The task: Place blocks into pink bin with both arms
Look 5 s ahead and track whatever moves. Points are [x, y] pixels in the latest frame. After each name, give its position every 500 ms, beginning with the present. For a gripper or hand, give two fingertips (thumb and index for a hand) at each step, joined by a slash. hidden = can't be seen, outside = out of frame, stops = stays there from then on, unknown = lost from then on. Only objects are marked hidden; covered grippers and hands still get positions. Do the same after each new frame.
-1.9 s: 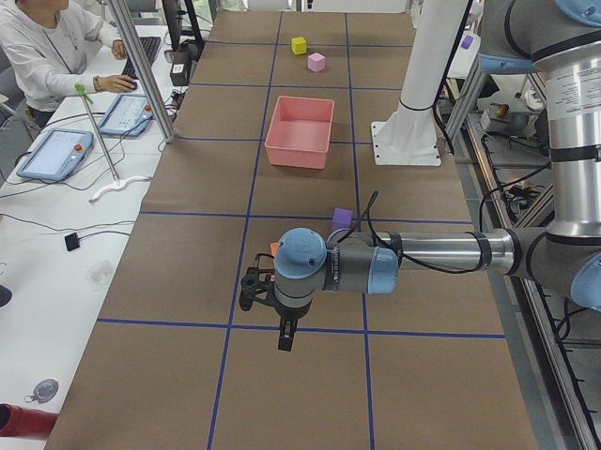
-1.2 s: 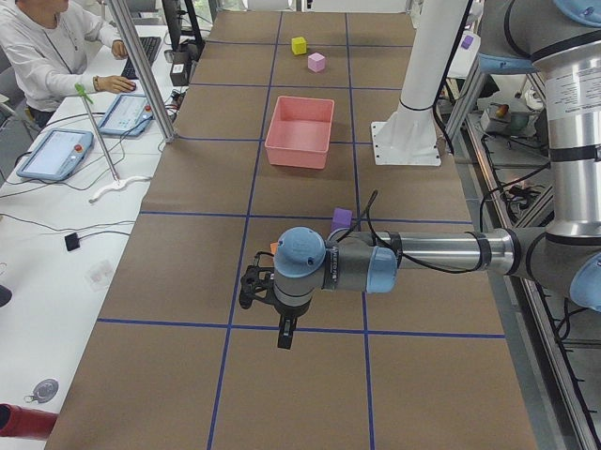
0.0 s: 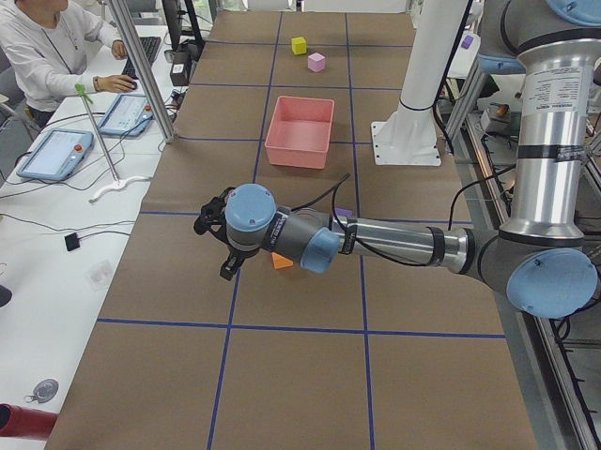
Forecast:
orange block: [282, 255] [282, 255] [282, 255] [282, 255] [282, 252] [280, 226] [278, 200] [291, 156] [309, 115] [316, 130] [318, 137]
robot's left gripper: [232, 275]/[250, 246] [247, 261]/[261, 233] [263, 259]/[267, 234] [274, 262]/[275, 239] [282, 270]/[283, 248] [283, 267]/[284, 251] [280, 226]/[282, 211] [282, 158]/[285, 143] [310, 121]/[313, 106] [307, 126]/[314, 108] [258, 172]/[276, 157]
robot's right gripper: [298, 10]/[294, 1] [298, 11]/[294, 2] [298, 11]/[294, 2] [298, 11]/[294, 2] [298, 11]/[294, 2] [298, 11]/[294, 2] [298, 11]/[294, 2] [297, 12]/[294, 4] [297, 15]/[294, 8] [295, 23]/[292, 16] [299, 33]/[295, 26]

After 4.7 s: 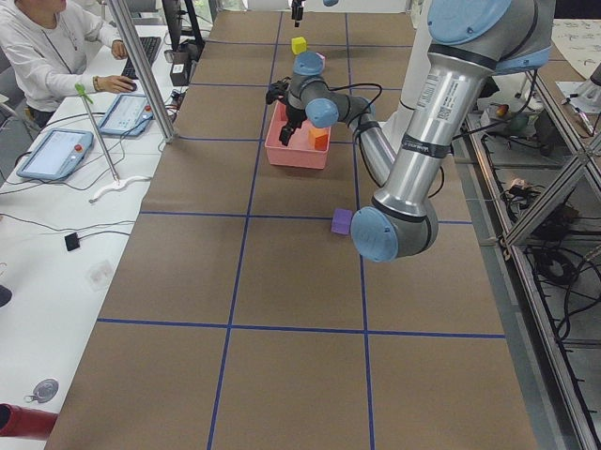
yellow block: [299, 45] [299, 45] [299, 45] [299, 45] [298, 45] [290, 45] [283, 44] [283, 61] [287, 88] [291, 112] [293, 118]
robot's left gripper: [290, 141]/[301, 125] [235, 199]/[257, 184] [225, 219]/[249, 203] [226, 221]/[250, 205] [227, 222]/[251, 206] [227, 221]/[251, 205] [228, 219]/[251, 203] [227, 215]/[249, 197] [226, 208]/[246, 189] [230, 206]/[249, 187] [245, 203]/[259, 181]
robot's right gripper: [296, 29]/[293, 22] [301, 35]/[298, 27] [303, 43]/[298, 35] [304, 46]/[299, 38] [300, 50]/[295, 43] [295, 52]/[292, 47] [281, 48]/[280, 45] [267, 55]/[268, 55] [271, 79]/[273, 79] [289, 101]/[293, 97] [293, 85]/[296, 76]

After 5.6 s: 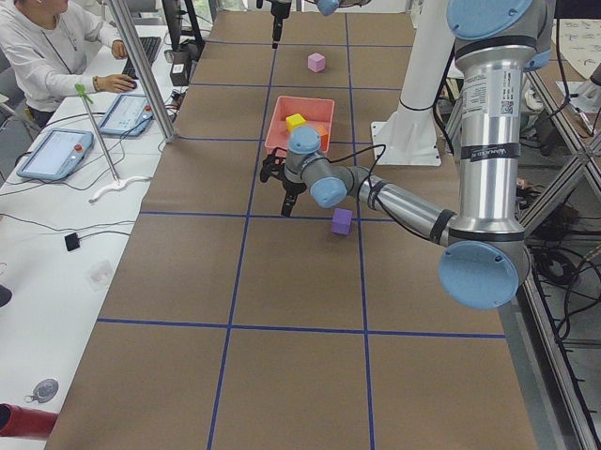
purple block: [342, 221] [342, 221] [342, 221] [342, 221] [336, 197] [328, 160] [319, 131] [307, 138] [296, 145] stops
hand on the left: [127, 79]/[137, 83] [127, 79]/[137, 83] [127, 79]/[137, 83] [127, 79]/[136, 83] [127, 79]/[136, 83] [127, 79]/[136, 83] [127, 79]/[136, 83] [127, 79]/[136, 83] [127, 79]/[136, 83] [121, 74]/[129, 79] [115, 70]/[122, 74]
robot's left gripper: [282, 214]/[291, 192] [313, 228]/[322, 207] [329, 226]/[335, 206] [340, 229]/[346, 209] [341, 226]/[345, 212] [333, 181]/[337, 167] [317, 133]/[321, 120] [303, 133]/[308, 113] [279, 152]/[289, 134] [268, 166]/[280, 149] [267, 167]/[280, 150]
robot's right gripper: [276, 53]/[276, 44] [276, 33]/[274, 24] [280, 25]/[277, 18] [281, 25]/[278, 18] [282, 25]/[279, 19] [285, 26]/[282, 19] [288, 28]/[285, 21] [287, 30]/[284, 23] [298, 44]/[292, 38] [312, 60]/[303, 53] [323, 64]/[313, 58]

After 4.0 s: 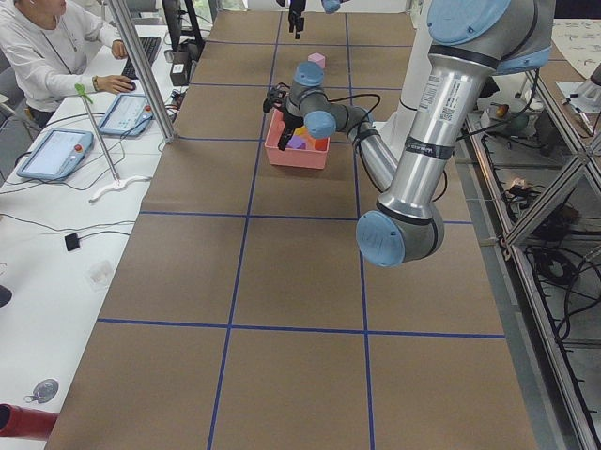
pink block: [316, 62] [316, 62] [316, 62] [316, 62] [304, 62] [295, 63] hidden hidden hidden hidden hidden
hand on the left: [127, 79]/[136, 83] [121, 74]/[129, 79] [114, 70]/[121, 74] [108, 65]/[114, 70] [69, 33]/[69, 31] [39, 9]/[36, 2] [40, 10]/[37, 4] [41, 12]/[38, 6] stops
robot's left gripper: [278, 153]/[288, 136] [267, 166]/[280, 149] [267, 167]/[280, 150] [267, 166]/[280, 149] [267, 167]/[280, 150] [268, 167]/[280, 150] [269, 167]/[281, 150] [270, 168]/[282, 151] [270, 168]/[282, 150] [270, 171]/[282, 153] [253, 191]/[269, 174]
robot's right gripper: [299, 45]/[293, 39] [313, 60]/[304, 53] [323, 65]/[313, 58] [320, 68]/[312, 62] [312, 67]/[306, 63] [291, 65]/[290, 64] [290, 74]/[290, 75] [308, 98]/[307, 97] [314, 93]/[313, 88] [297, 75]/[297, 68] [282, 51]/[280, 41]

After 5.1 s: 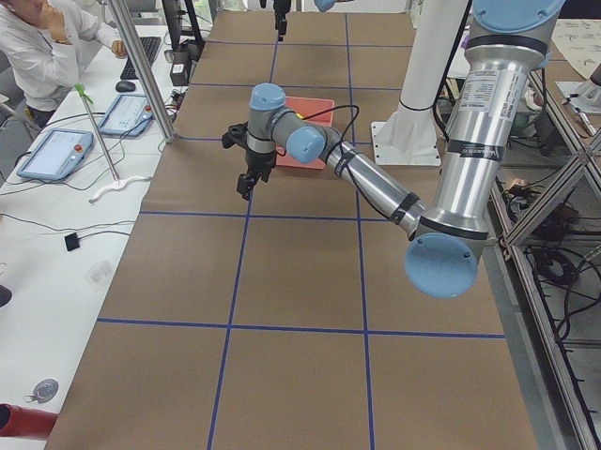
hand on the left: [44, 13]/[43, 6] [45, 13]/[44, 6] [46, 13]/[45, 6] [45, 13]/[44, 5] [44, 13]/[43, 5] [42, 12]/[42, 5] [47, 25]/[48, 20] [61, 54]/[64, 55] [74, 84]/[79, 89] stops
robot's left gripper: [247, 199]/[264, 183] [233, 246]/[255, 226] [238, 309]/[260, 281] [256, 340]/[272, 308] [257, 341]/[271, 308] [261, 344]/[274, 311] [264, 346]/[277, 313] [268, 349]/[280, 315] stops
robot's right gripper: [281, 44]/[278, 33] [285, 18]/[279, 8] [306, 8]/[303, 0] [312, 9]/[309, 0] stops

